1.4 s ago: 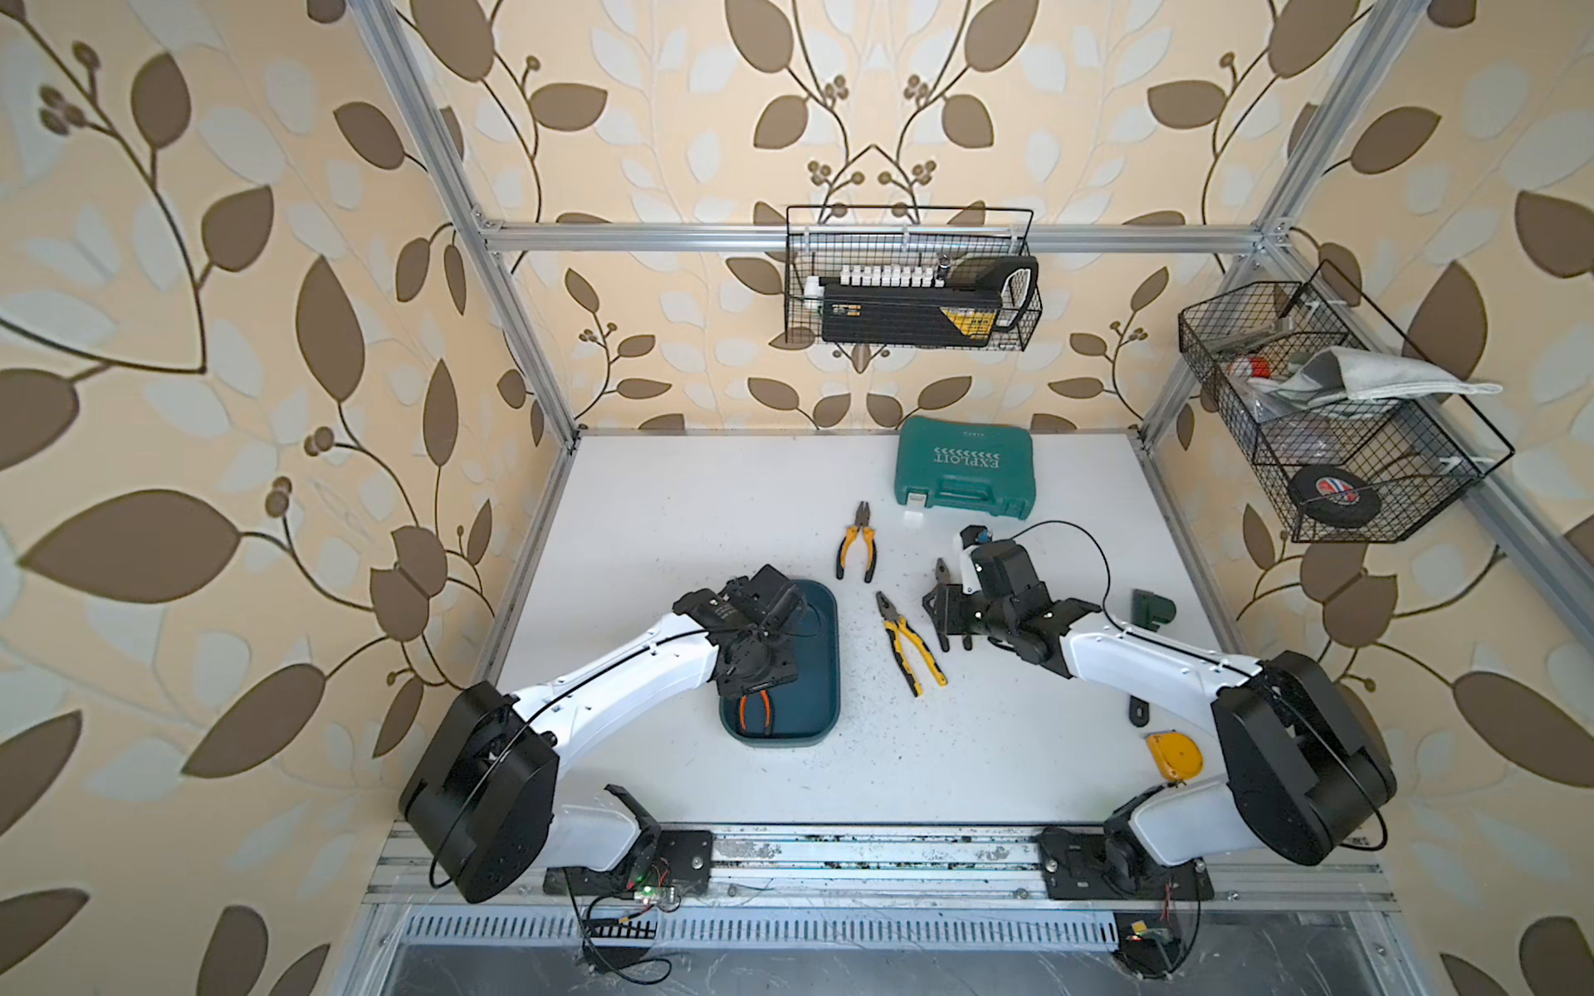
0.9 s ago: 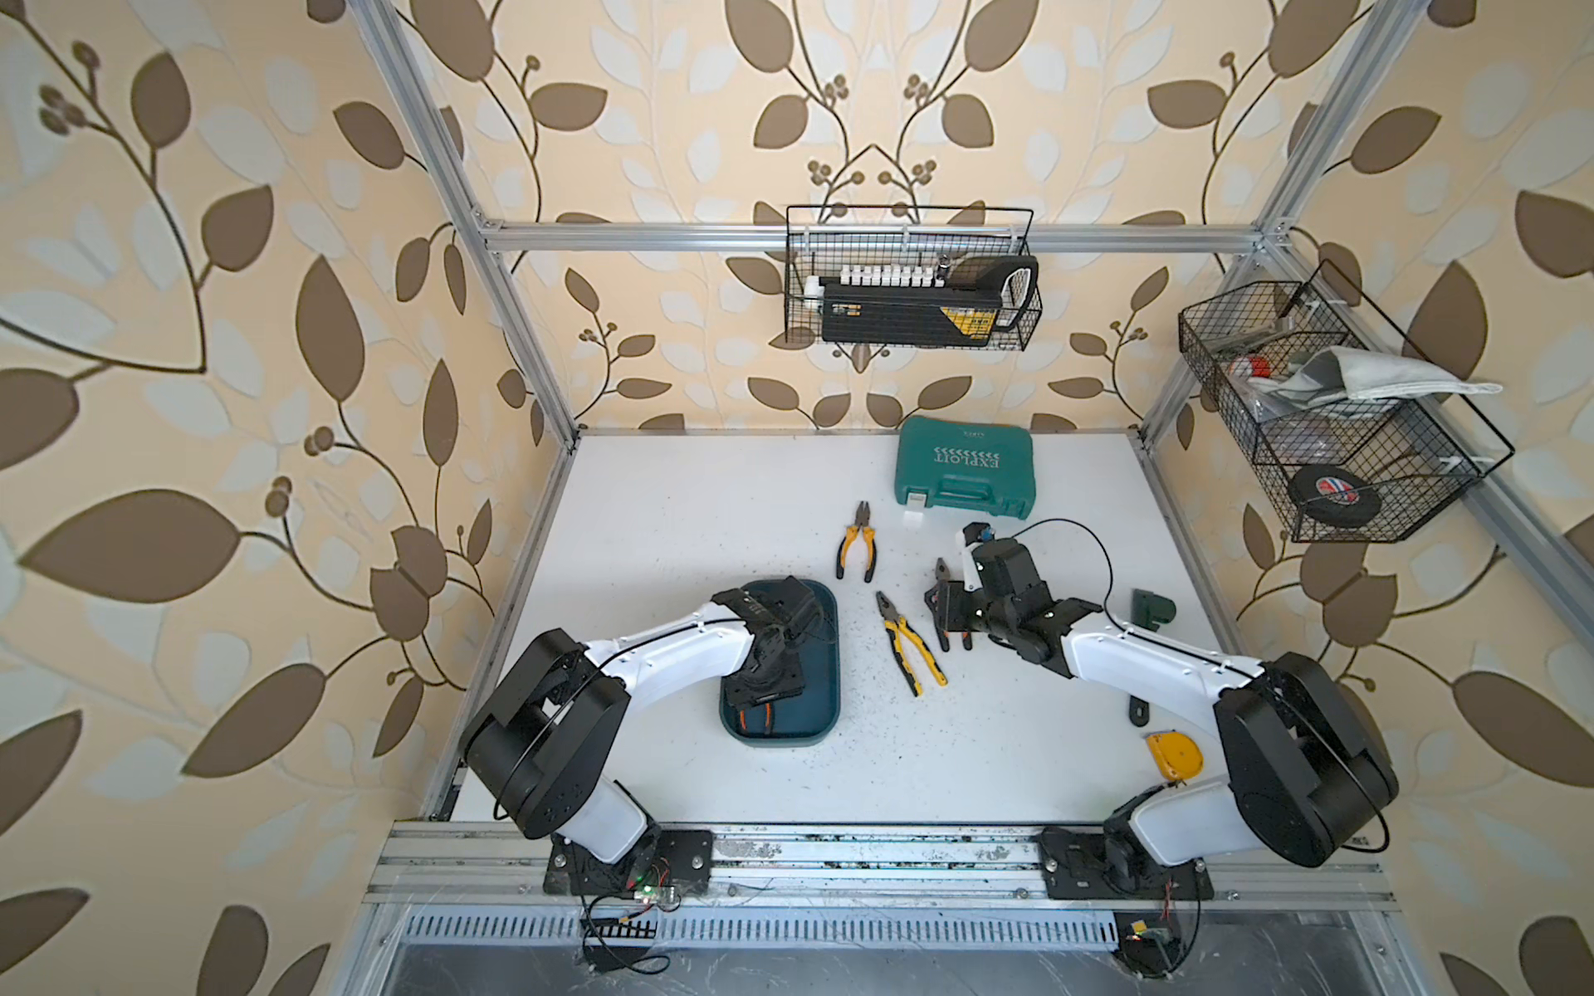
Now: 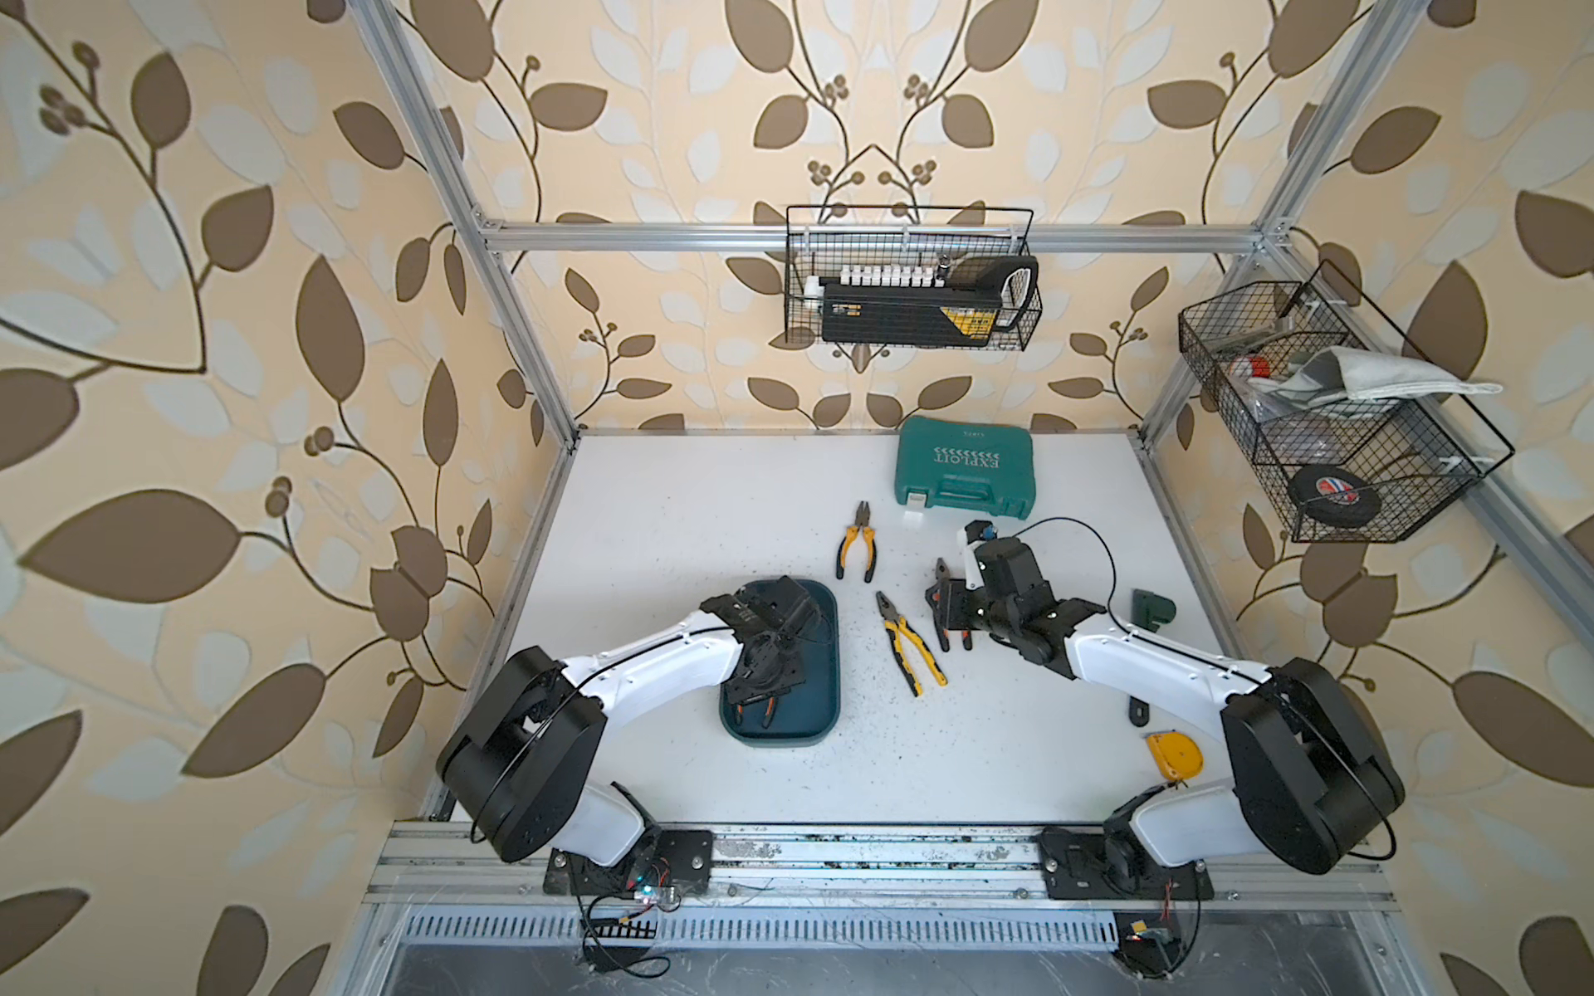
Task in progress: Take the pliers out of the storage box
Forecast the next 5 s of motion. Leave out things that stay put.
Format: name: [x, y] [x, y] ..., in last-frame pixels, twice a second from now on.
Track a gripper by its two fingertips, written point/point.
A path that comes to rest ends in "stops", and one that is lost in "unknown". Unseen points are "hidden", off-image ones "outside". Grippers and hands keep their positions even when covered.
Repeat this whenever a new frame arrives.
orange-handled long-nose pliers: [760, 685] [780, 655] [804, 640] [819, 640] [822, 636] [841, 630] [914, 610] [874, 667] [854, 662] stops
robot's left gripper: [772, 686]/[778, 684] [784, 654]/[790, 652] [819, 667]/[824, 666] [825, 672]/[830, 672] [827, 668]/[832, 667] [813, 667]/[846, 664] [770, 640]/[799, 629] [758, 654]/[787, 641] stops
robot's right gripper: [927, 595]/[952, 595] [899, 608]/[920, 615] [845, 635]/[865, 642] [815, 625]/[831, 630] [814, 627]/[818, 629] [824, 625]/[828, 627] [912, 586]/[916, 587] [866, 637]/[870, 638] [842, 634]/[846, 634] [842, 640]/[856, 640] [847, 634]/[865, 634]

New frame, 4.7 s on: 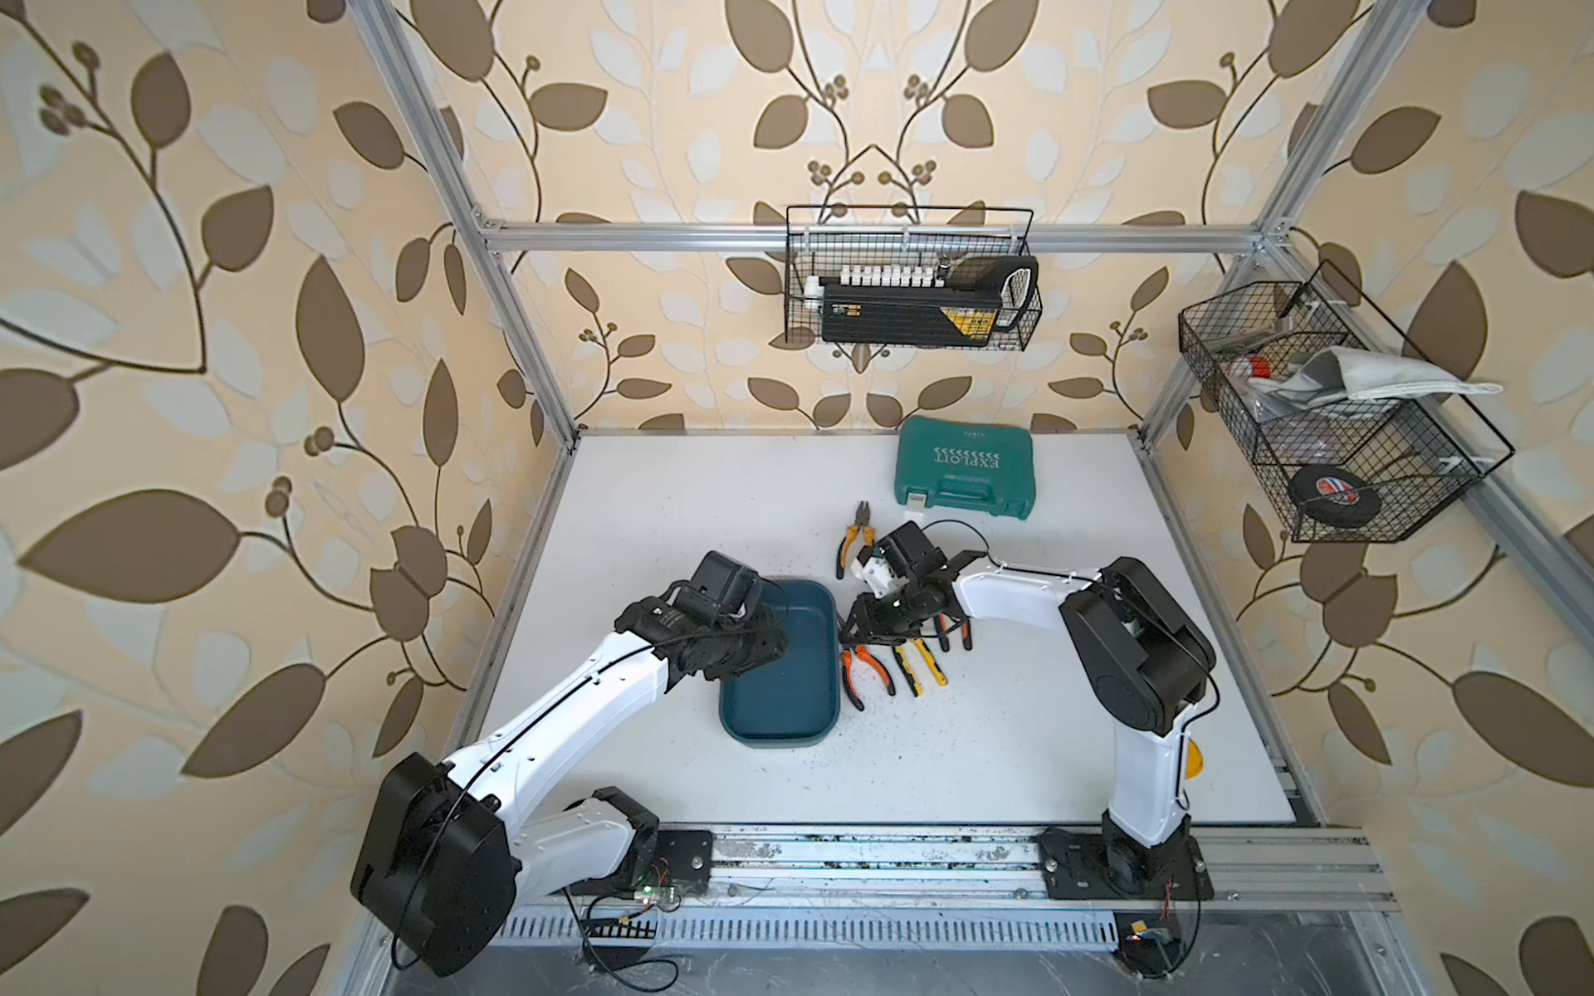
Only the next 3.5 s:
robot's left gripper: [756, 654]/[786, 642] [739, 655]/[784, 636] [680, 626]/[739, 599] [630, 591]/[699, 581] [613, 580]/[678, 576] stops
robot's right gripper: [842, 639]/[857, 640] [853, 618]/[877, 618] [923, 546]/[987, 536] [1019, 564]/[1087, 563] [1044, 569]/[1111, 576] stops

